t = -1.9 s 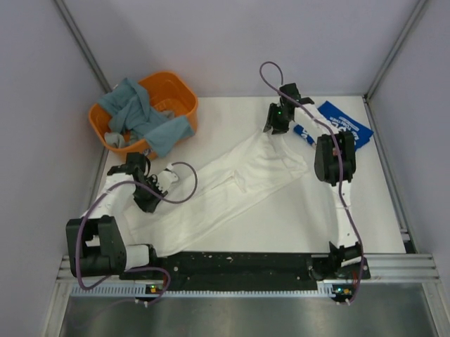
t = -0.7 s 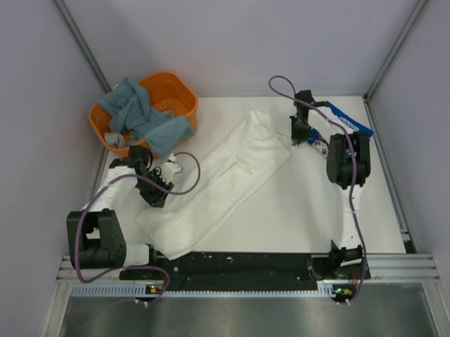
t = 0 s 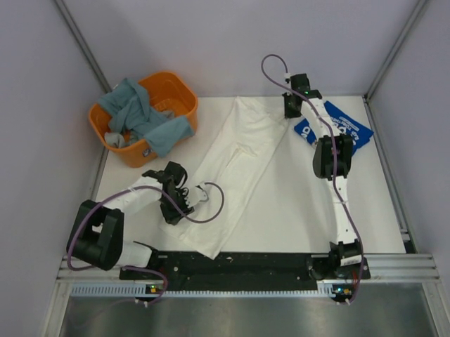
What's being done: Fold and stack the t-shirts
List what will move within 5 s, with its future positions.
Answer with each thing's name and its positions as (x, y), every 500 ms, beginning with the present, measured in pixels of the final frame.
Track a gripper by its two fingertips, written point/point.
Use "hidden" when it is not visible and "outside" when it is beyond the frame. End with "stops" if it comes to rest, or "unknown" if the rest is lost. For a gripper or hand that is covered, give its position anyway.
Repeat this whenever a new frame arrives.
white floral t-shirt: (226, 176) (226, 177) (226, 177) (226, 177) (228, 173) (234, 163) (239, 156) (240, 154) stops
robot's left gripper: (173, 218)/(176, 225) (169, 205)/(173, 214) (165, 225)/(169, 232) (169, 228)/(171, 230) (171, 228)/(171, 228) (187, 187)/(187, 187) (205, 155)/(205, 155) (210, 150)/(210, 150) (209, 141)/(215, 144) (211, 149)/(213, 160) (213, 153)/(212, 163)
robot's right gripper: (285, 118)/(288, 117) (278, 109)/(299, 106) (231, 221)/(230, 195) (222, 259)/(215, 247) (216, 257)/(215, 257) (228, 199)/(228, 198) (251, 171)/(251, 171) (256, 161)/(256, 161) (263, 160)/(269, 150) (262, 147)/(271, 140) (257, 164)/(265, 161)

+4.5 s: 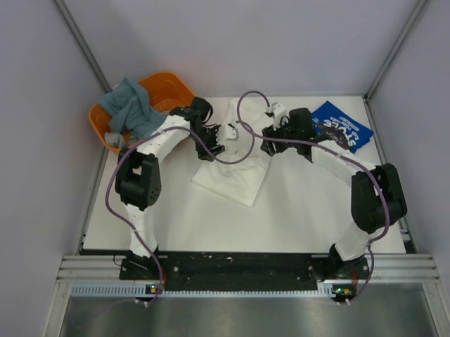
white floral t-shirt: (240, 152) (240, 152) (240, 151) (241, 150) (243, 146) (243, 146) (243, 146) (243, 146) (244, 154) (238, 170) (232, 187)
robot's left gripper: (212, 149)/(212, 160) (213, 154)/(212, 164) (215, 149)/(215, 149) (218, 146)/(218, 146) (219, 128)/(222, 135) (219, 124)/(224, 136) (208, 163)/(207, 176) (204, 172)/(201, 184) (200, 186)/(200, 186) (186, 212)/(186, 212) (193, 198)/(193, 198)
robot's right gripper: (261, 148)/(271, 141) (257, 164)/(264, 161) (260, 160)/(260, 160) (265, 155)/(266, 155) (269, 152)/(272, 152) (274, 148)/(285, 144) (255, 203)/(256, 189) (252, 197)/(252, 197) (256, 199)/(256, 199) (254, 227)/(254, 226) (254, 208)/(254, 207)

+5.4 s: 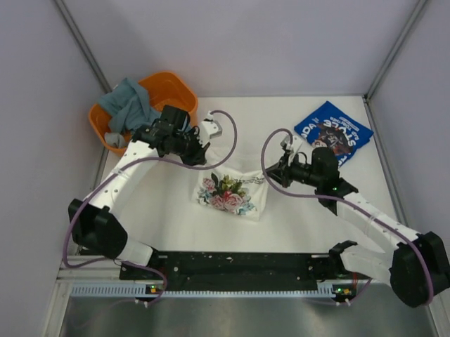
white floral t-shirt: (232, 187) (233, 178) (229, 173) (229, 173) (229, 173) (227, 173) (224, 173) (228, 174) (235, 175) (238, 180) (238, 180)
robot's left gripper: (205, 163)/(205, 163) (213, 146)/(213, 146) (208, 143)/(210, 144) (193, 133)/(201, 138) (198, 150)/(210, 155) (208, 157)/(208, 157) (207, 158)/(207, 158) (199, 157)/(211, 159) (193, 150)/(210, 156) (208, 148)/(224, 156) (217, 152)/(231, 156)
robot's right gripper: (264, 171)/(264, 171) (269, 161)/(270, 161) (266, 152)/(269, 152) (266, 160)/(281, 163) (253, 167)/(267, 172) (245, 162)/(256, 168) (245, 166)/(247, 168) (251, 169)/(251, 169) (264, 170)/(265, 170) (265, 177)/(277, 180) (259, 164)/(273, 168)

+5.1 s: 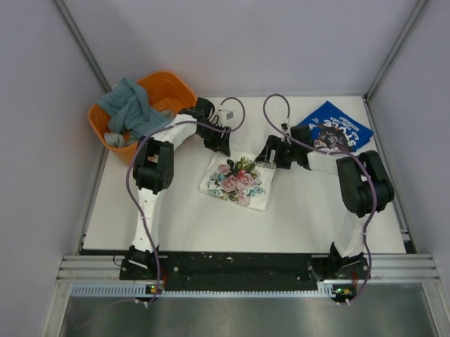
white floral t-shirt: (238, 180) (238, 180) (243, 175) (260, 158) (287, 135) (307, 128) (318, 125) (334, 128) (338, 123) (343, 116) (349, 131)
blue printed t-shirt: (334, 133) (334, 133) (334, 133) (334, 133) (334, 133) (334, 133) (334, 133) (346, 136) stops
robot's left gripper: (223, 153)/(230, 155) (227, 155)/(227, 155) (220, 140)/(230, 142) (209, 128)/(222, 134) (208, 130)/(221, 136) (207, 129)/(220, 136) stops
robot's right gripper: (256, 161)/(270, 165) (257, 165)/(257, 165) (264, 159)/(264, 160) (280, 142)/(281, 142) (306, 118)/(307, 118) (325, 109)/(326, 109) (339, 107)/(341, 107) (360, 114)/(361, 115) (357, 108)/(358, 109) (362, 95)/(363, 96) (374, 116)/(376, 117)

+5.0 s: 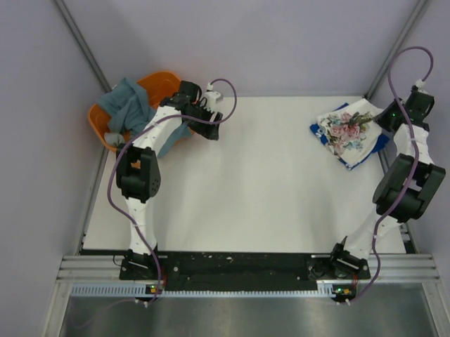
white floral t-shirt: (349, 132) (356, 138) (356, 138) (357, 138) (358, 138) (358, 137) (354, 136) (343, 135) (337, 135) stops
blue printed t-shirt: (349, 136) (349, 136) (349, 136) (349, 136) (349, 136) (349, 136) (344, 135) (332, 133) (325, 132) stops
robot's left gripper: (205, 131)/(218, 138) (204, 132)/(217, 139) (203, 133)/(216, 141) (204, 136)/(215, 145) (204, 140)/(215, 148) (204, 141)/(215, 149) (205, 143)/(216, 151) (205, 142)/(215, 150) (205, 144)/(215, 152) (201, 147)/(212, 156) (175, 157)/(190, 166)
robot's right gripper: (374, 118)/(377, 120) (392, 117)/(409, 128) (319, 100)/(336, 98) (317, 123)/(329, 119) (321, 119)/(328, 115) (319, 118)/(323, 116) (317, 119)/(317, 119) (304, 126)/(304, 125) (290, 138)/(295, 133) (281, 129)/(300, 114) (300, 163)/(323, 160)

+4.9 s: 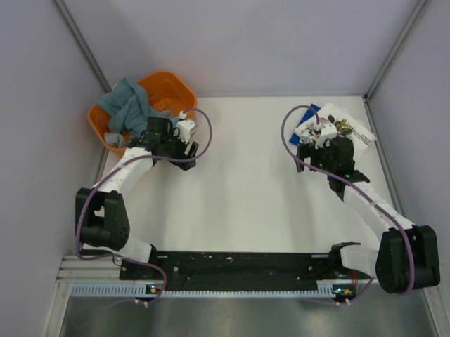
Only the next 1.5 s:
robot's left gripper: (182, 155)/(195, 164) (159, 172)/(180, 178) (157, 157)/(179, 162) (159, 158)/(181, 164)
robot's right gripper: (295, 158)/(318, 152) (315, 176)/(339, 179) (322, 166)/(347, 170) (315, 163)/(339, 165)

